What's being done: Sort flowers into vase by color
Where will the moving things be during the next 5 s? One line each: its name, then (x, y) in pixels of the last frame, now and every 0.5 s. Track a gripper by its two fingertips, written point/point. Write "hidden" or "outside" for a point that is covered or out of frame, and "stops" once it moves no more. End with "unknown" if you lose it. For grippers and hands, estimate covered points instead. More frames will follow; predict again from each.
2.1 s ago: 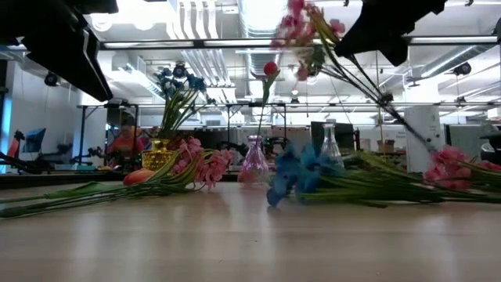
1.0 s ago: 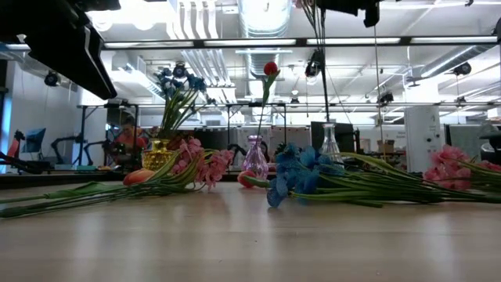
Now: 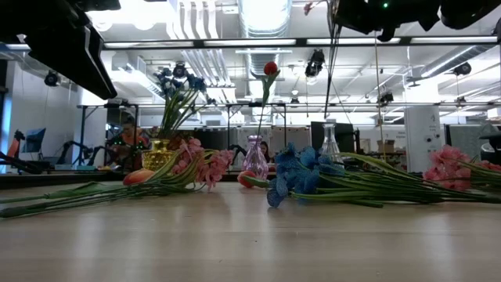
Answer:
pink flower bunch: (333, 38) (331, 45) (330, 52) (329, 58) (329, 62) (330, 65) (329, 71) (328, 80) (331, 84) (335, 86) (338, 86)
robot's right gripper: (336, 22)/(336, 22) (330, 32)/(331, 32) (330, 34)/(330, 34) (330, 38)/(330, 38) (330, 42)/(330, 42) (331, 47)/(332, 47) (329, 49)/(333, 51) (330, 52)/(339, 54) (331, 56)/(344, 60) (337, 64)/(353, 69) (354, 69)/(372, 74)

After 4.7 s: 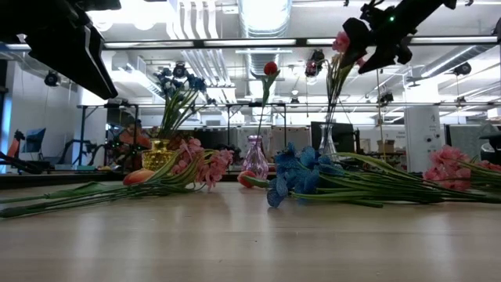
orange tulip: (82, 190) (82, 190) (82, 190) (82, 190) (82, 190) (82, 190) (86, 190) (103, 178) (117, 111) (132, 44) (157, 22)
pink flower bunch: (145, 183) (145, 183) (145, 183) (145, 183) (145, 183) (145, 183) (150, 184) (173, 186) (175, 187) stops
robot's left gripper: (114, 94)/(108, 97) (118, 93)/(112, 93) (96, 97)/(92, 87) (66, 109)/(65, 94) (56, 166)/(60, 169) (44, 194)/(46, 202) (42, 204)/(42, 208) (43, 207)/(43, 207) (71, 163)/(71, 163) (149, 39)/(149, 39) outside
robot's right gripper: (341, 67)/(358, 72) (362, 73)/(381, 80) (383, 85)/(399, 94) (398, 84)/(410, 96) (387, 76)/(398, 92) (385, 76)/(396, 91) (383, 77)/(394, 92) (382, 76)/(393, 91) (380, 77)/(390, 90) (355, 40)/(358, 60) outside/(317, 24)

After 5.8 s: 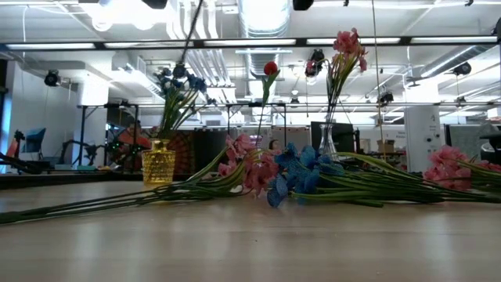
orange tulip: (200, 4) (204, 10) (207, 15) (210, 21) (231, 33) (253, 44) (260, 55) (260, 62) (260, 60) (258, 63) (254, 72)
robot's left gripper: outside outside outside outside outside (169, 40)/(168, 34) (159, 48)/(158, 43) (156, 49)/(156, 44) (155, 50)/(155, 45) stops
robot's right gripper: outside outside outside outside outside (266, 14)/(266, 15) (254, 38)/(254, 38) (259, 44)/(259, 44) (260, 38)/(260, 38) (254, 46)/(255, 46) (250, 57)/(250, 58)

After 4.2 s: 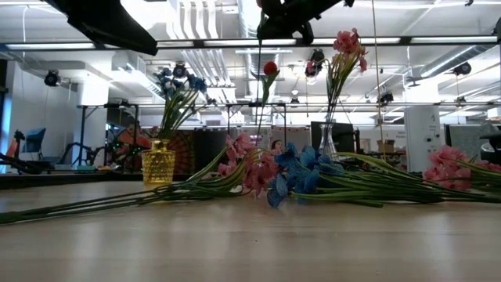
orange tulip: (260, 57) (256, 66) (252, 75) (250, 82) (245, 99) (243, 106) stops
robot's left gripper: (155, 51)/(154, 46) (155, 51)/(154, 47) (154, 52)/(154, 47) (154, 52)/(154, 48) (154, 52)/(154, 47) (154, 52)/(154, 47) (155, 50)/(155, 45) (147, 52)/(148, 45) (130, 67)/(129, 59) (112, 77)/(107, 67) (127, 71)/(125, 64)
robot's right gripper: (259, 37)/(259, 37) (252, 51)/(252, 51) (249, 60)/(249, 60) (247, 59)/(251, 61) (248, 59)/(253, 62) (256, 44)/(261, 48) (283, 49)/(287, 53) (317, 67)/(324, 73) (369, 67)/(369, 80) (409, 104)/(397, 114) (428, 169)/(411, 172)

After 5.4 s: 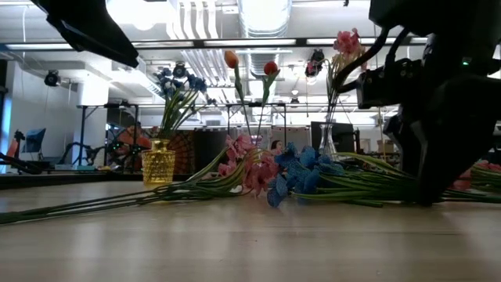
blue flower bunch: (363, 183) (366, 159) (368, 136) (357, 53) (325, 3) (270, 2) (249, 2) (238, 3) (207, 5) (195, 7) (172, 34)
robot's left gripper: (136, 63)/(135, 57) (138, 60)/(139, 55) (142, 56)/(144, 50) (164, 46)/(165, 37) outside outside outside outside outside outside (181, 32)/(181, 32)
robot's right gripper: (421, 207)/(406, 201) (407, 195)/(404, 194) (412, 143)/(412, 143) (371, 47)/(371, 47) outside outside outside outside outside outside outside

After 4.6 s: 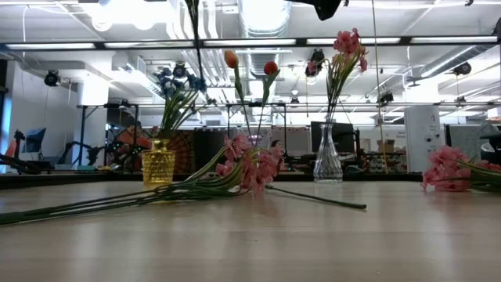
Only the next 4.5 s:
blue flower bunch: (193, 7) (167, 41) (153, 52) (157, 65) (162, 71) (163, 75) (163, 80) (163, 84) (163, 85) (163, 92)
robot's left gripper: outside (179, 34)/(180, 34) (162, 41)/(162, 40) (165, 55)/(166, 55) (170, 62)/(170, 61) (170, 66)/(171, 66) (169, 71)/(169, 71) (170, 77)/(171, 77) stops
robot's right gripper: outside outside outside outside/(269, 4) stops

